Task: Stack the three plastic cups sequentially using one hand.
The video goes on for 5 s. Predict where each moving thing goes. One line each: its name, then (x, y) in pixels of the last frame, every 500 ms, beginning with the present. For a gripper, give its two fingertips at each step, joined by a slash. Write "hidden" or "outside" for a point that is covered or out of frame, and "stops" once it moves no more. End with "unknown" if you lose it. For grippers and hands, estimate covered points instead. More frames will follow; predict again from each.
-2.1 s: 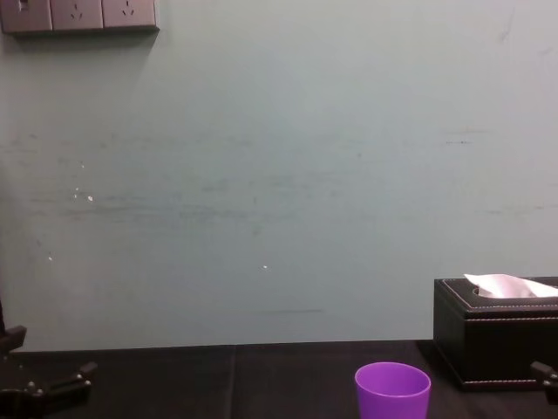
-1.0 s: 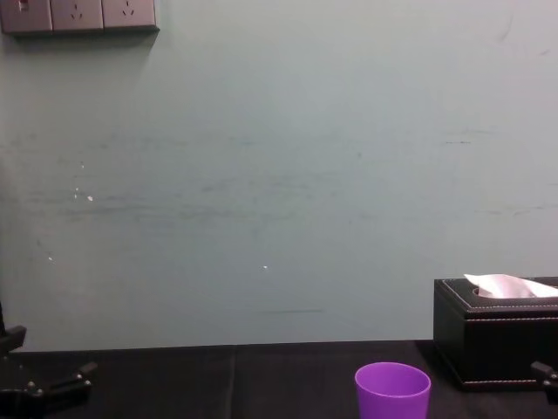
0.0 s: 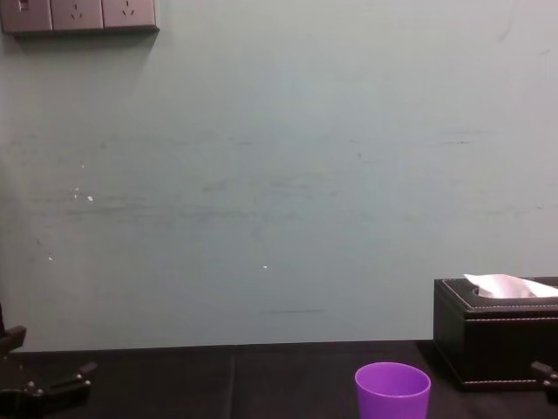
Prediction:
right gripper: (556, 417)/(534, 369) (556, 397)/(543, 345) outside outside outside outside outside outside outside outside outside

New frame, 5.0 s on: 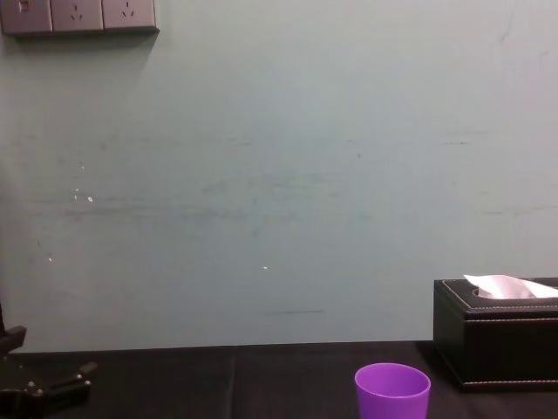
yellow-green plastic cup: hidden hidden hidden hidden hidden hidden hidden hidden (510, 354) (465, 313) (434, 305)
right gripper: outside outside outside outside outside outside outside outside (479, 341)/(536, 311) (431, 295)/(487, 269) (399, 286)/(451, 261)

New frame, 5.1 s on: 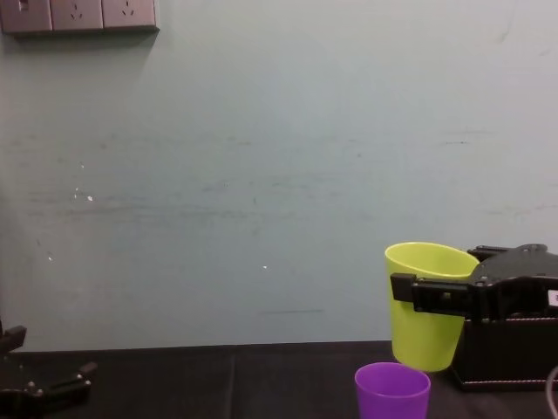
yellow-green plastic cup: (429, 306) (416, 317) (409, 327) (406, 331) (403, 333) (399, 334) (395, 341) (395, 346) (396, 351) (395, 372) (391, 401)
right gripper: (394, 286)/(446, 262) (382, 299)/(431, 274) (375, 310)/(423, 284) (372, 314)/(420, 288) (369, 315)/(417, 290) (366, 315)/(413, 291) (363, 322)/(409, 298) (362, 327)/(409, 303) (363, 333)/(410, 308) (361, 337)/(412, 309) (358, 339)/(413, 306)

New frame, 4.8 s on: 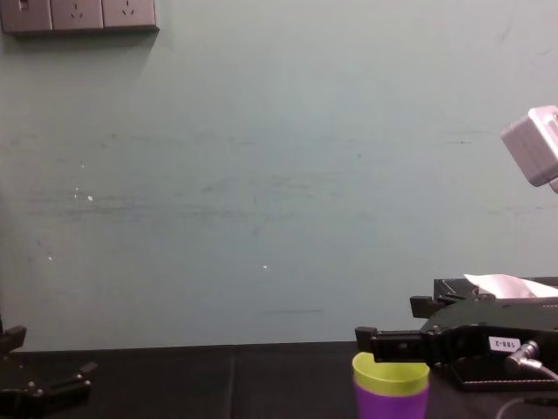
right gripper: (358, 339)/(413, 306) (358, 339)/(413, 306) (367, 336)/(422, 302) (397, 356)/(451, 317) (424, 395)/(474, 353) (427, 417)/(469, 414) outside outside outside outside outside

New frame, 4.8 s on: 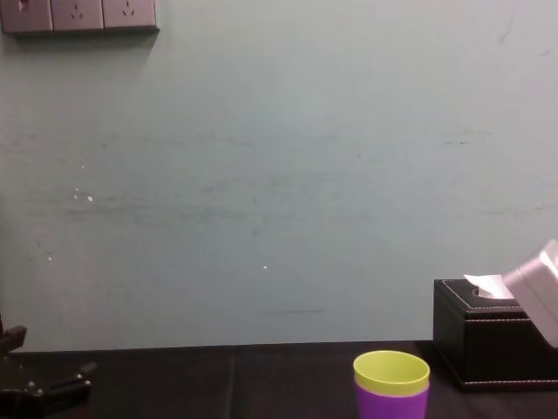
blue plastic cup: hidden hidden hidden hidden (387, 401) (409, 353) (412, 310) (410, 309) (405, 316) (398, 327) (395, 335)
right gripper: outside outside outside outside outside (379, 360)/(429, 325) (383, 310)/(432, 281) (383, 308)/(428, 282) (376, 315)/(421, 289) (371, 325)/(414, 299) (368, 333)/(412, 307)

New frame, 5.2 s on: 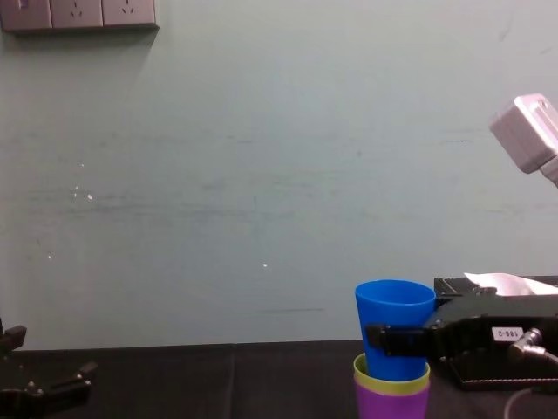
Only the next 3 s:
blue plastic cup: (395, 338) (396, 341) (395, 352) (391, 391) stops
right gripper: (368, 335)/(412, 309) (368, 339)/(412, 313) (367, 340)/(413, 313) (363, 342)/(416, 310) (370, 338)/(424, 306) (405, 316)/(462, 289) (476, 355)/(531, 320)

